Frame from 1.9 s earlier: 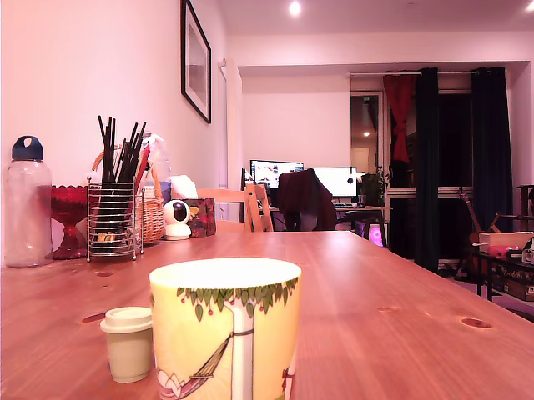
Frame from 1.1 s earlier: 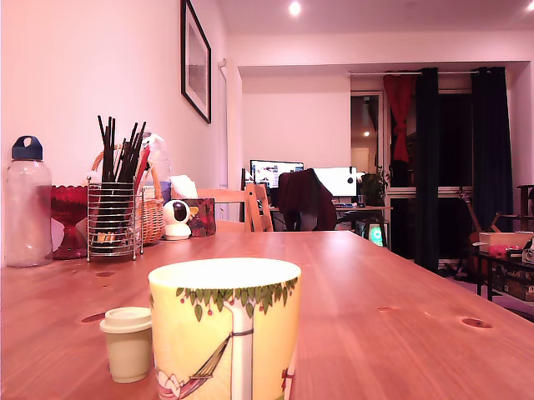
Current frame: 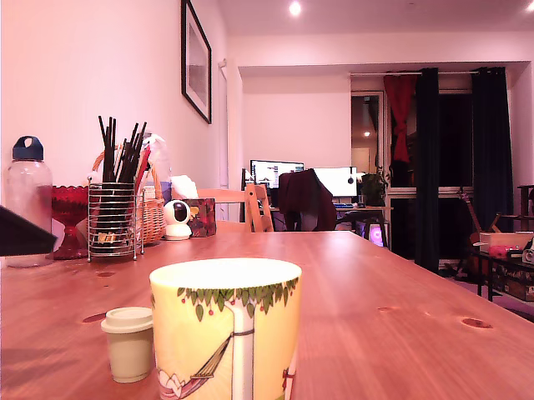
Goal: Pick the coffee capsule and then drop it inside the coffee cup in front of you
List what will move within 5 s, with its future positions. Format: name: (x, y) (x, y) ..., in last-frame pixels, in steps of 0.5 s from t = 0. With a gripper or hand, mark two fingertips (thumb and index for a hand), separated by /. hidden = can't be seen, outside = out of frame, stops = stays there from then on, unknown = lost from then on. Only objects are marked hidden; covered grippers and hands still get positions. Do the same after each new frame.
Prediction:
cream coffee capsule: (129, 343) (129, 343) (129, 343) (129, 343) (130, 343) (133, 343) (136, 342) (140, 339) (143, 337) (142, 335) (128, 318)
gripper: (32, 236)/(43, 237) (33, 273)/(56, 283) (42, 309)/(64, 325) (60, 332)/(85, 348) (87, 340)/(111, 356) (110, 342)/(133, 357) (128, 336)/(144, 345) (131, 337)/(142, 344) (136, 332)/(145, 337) (134, 331)/(143, 336) (118, 319)/(127, 323)

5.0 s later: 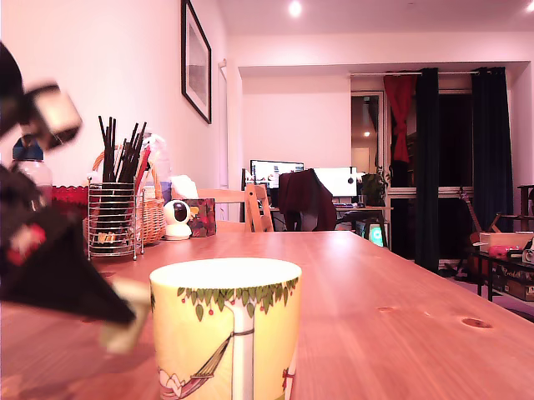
cream coffee capsule: (127, 316) (114, 257) (135, 220) (161, 195) (189, 178) (209, 143) (221, 178) (221, 242) (220, 256) (220, 265) hidden
gripper: (118, 314)/(127, 317) (106, 252)/(113, 252) (116, 221)/(121, 217) (163, 188)/(169, 181) (187, 174)/(194, 163) (200, 144)/(209, 132) (220, 169)/(232, 160) (213, 254)/(225, 253) (211, 259)/(223, 259) (210, 260)/(222, 260) (201, 261)/(228, 261)

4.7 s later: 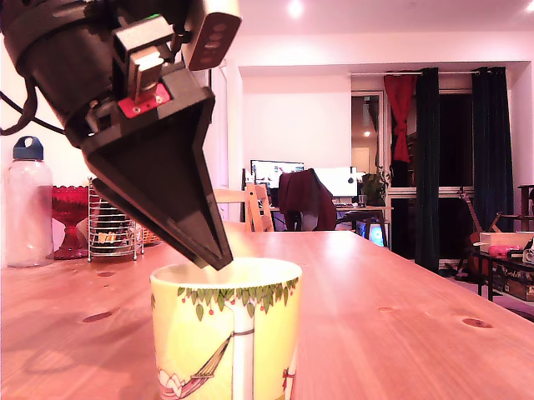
human hand: outside outside outside outside outside (183, 271)/(218, 271) (180, 216)/(236, 227) outside outside outside outside
gripper: (209, 260)/(223, 260) (199, 257)/(235, 256) (207, 195)/(226, 186) (188, 170)/(189, 170) (97, 119)/(98, 119) (28, 194)/(29, 194) (47, 180)/(48, 180) (66, 163)/(66, 163) (70, 158)/(71, 158) (83, 201)/(85, 200) (77, 210)/(109, 210)

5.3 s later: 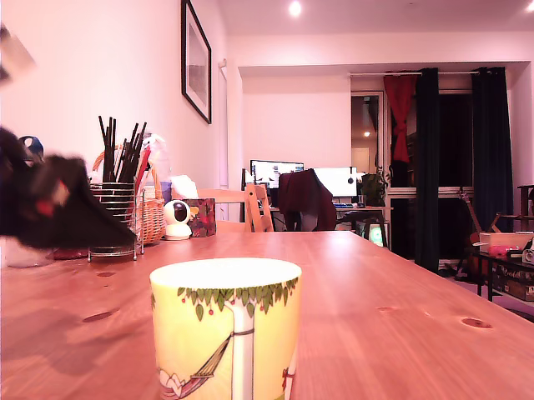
orange coffee capsule: hidden hidden hidden hidden hidden hidden hidden hidden (197, 263) (196, 219) (189, 203)
gripper: (93, 229)/(130, 232) (115, 266)/(150, 272) (117, 288)/(152, 297) (140, 299)/(175, 309) (165, 304)/(199, 314) (180, 292)/(213, 300) (187, 299)/(205, 304) (189, 299)/(201, 302) (196, 270)/(207, 271) (191, 222)/(202, 221) (184, 207)/(194, 203)

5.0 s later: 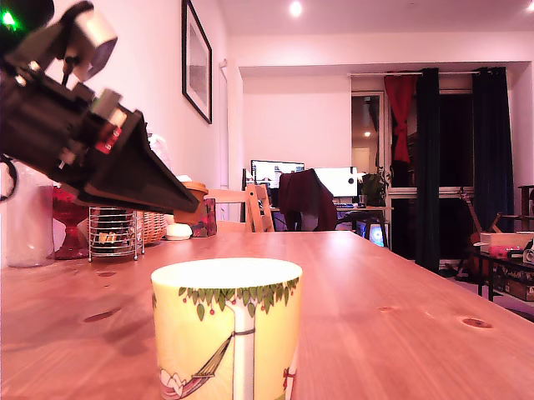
orange coffee capsule: (189, 203) (191, 182) (198, 183) (201, 183) (200, 190) (193, 223) (193, 260) hidden hidden hidden hidden
dark grey coffee capsule: hidden hidden hidden hidden hidden hidden hidden (143, 274) (153, 278) (157, 279) (158, 279)
gripper: (184, 207)/(194, 203) (185, 187)/(195, 182) (186, 198)/(196, 192) (197, 186)/(207, 179) (196, 188)/(206, 182) (185, 202)/(196, 197) (192, 212)/(222, 200) (222, 272)/(273, 265) (261, 198)/(317, 173) (264, 158)/(306, 134) (204, 76)/(206, 75)

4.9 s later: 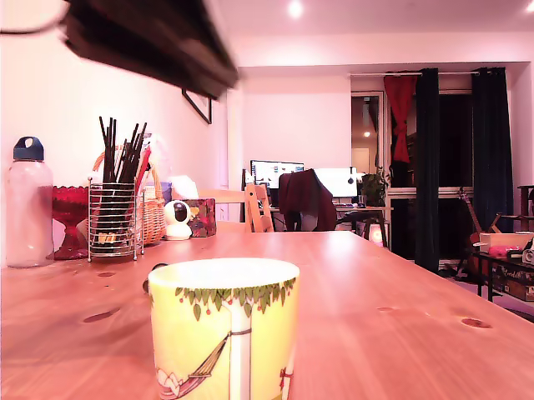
gripper: (224, 84)/(235, 74) (178, 43)/(179, 43) (133, 51)/(134, 50) (111, 89)/(111, 89) (94, 118)/(94, 118) (61, 114)/(62, 114) (48, 166)/(48, 166) (42, 188)/(59, 185) (58, 201)/(105, 199) (85, 221)/(130, 221) (95, 249)/(139, 251)

